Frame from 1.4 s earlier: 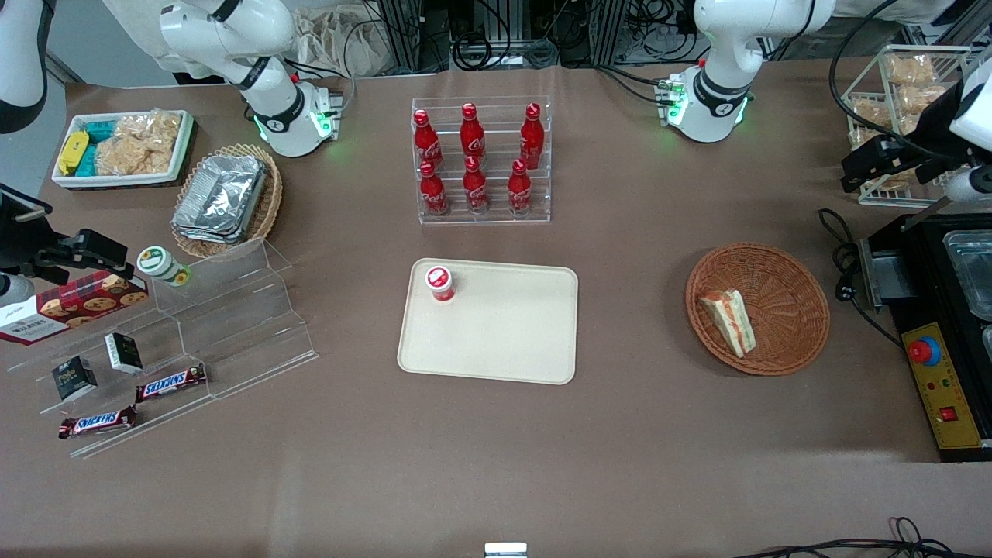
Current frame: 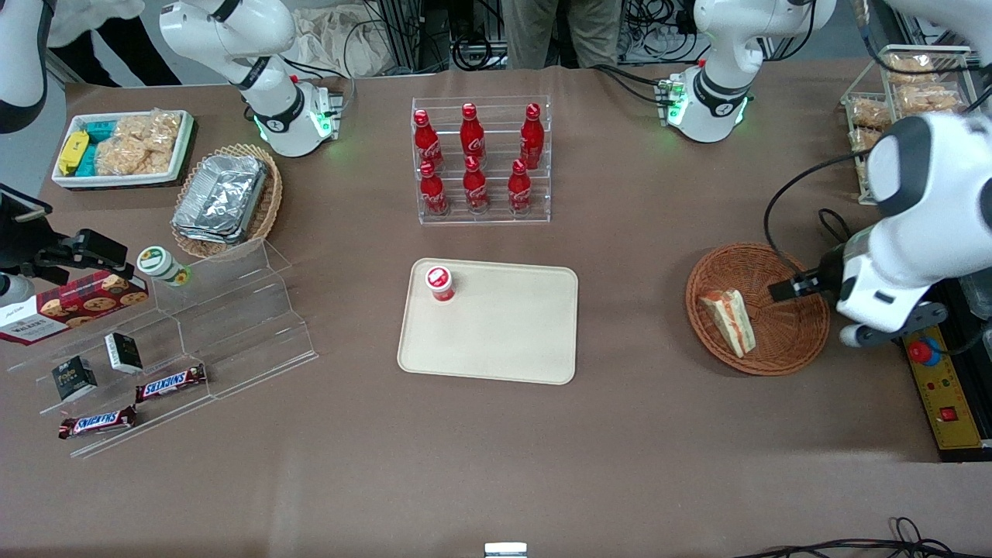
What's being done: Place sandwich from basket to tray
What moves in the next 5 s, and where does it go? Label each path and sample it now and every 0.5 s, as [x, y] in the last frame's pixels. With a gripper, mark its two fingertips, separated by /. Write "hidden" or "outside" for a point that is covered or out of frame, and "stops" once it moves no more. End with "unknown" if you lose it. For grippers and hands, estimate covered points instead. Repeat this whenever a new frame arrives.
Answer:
wrapped triangular sandwich: [729, 321] [729, 321] [729, 321] [729, 321] [749, 315] [744, 284] [701, 251] [598, 260] hidden hidden hidden
gripper: [776, 301]/[824, 285] [740, 325]/[780, 307] [722, 338]/[757, 320] [719, 334]/[742, 323] [742, 332]/[757, 325] [754, 304]/[775, 298] [689, 262]/[712, 257] [580, 288]/[602, 285] [532, 327]/[550, 325] [536, 337]/[553, 335] [528, 353]/[568, 342]

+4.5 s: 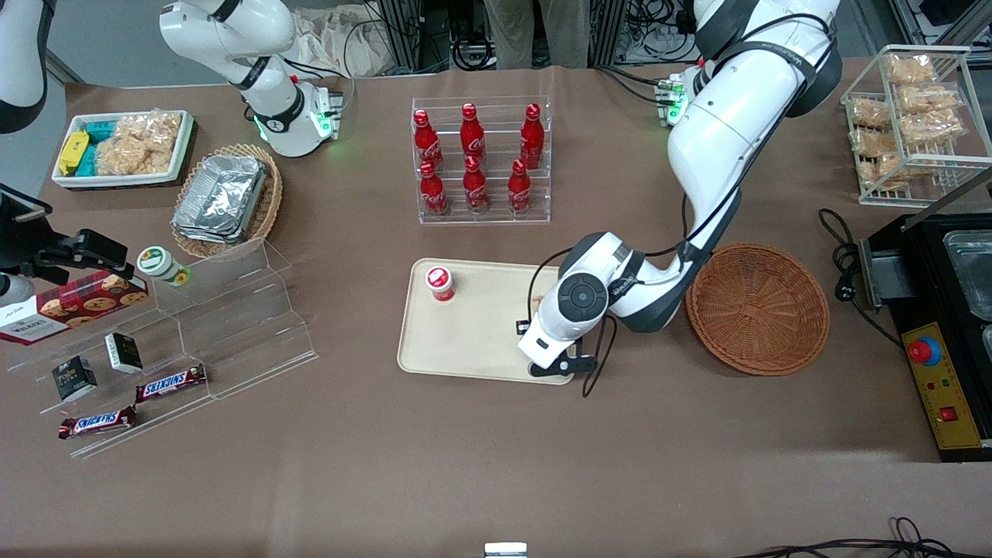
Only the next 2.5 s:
gripper: [535, 337]/[553, 335] [528, 351]/[567, 342] [583, 341]/[630, 318] [704, 328]/[755, 305] [818, 285]/[879, 273] [846, 241]/[908, 230]

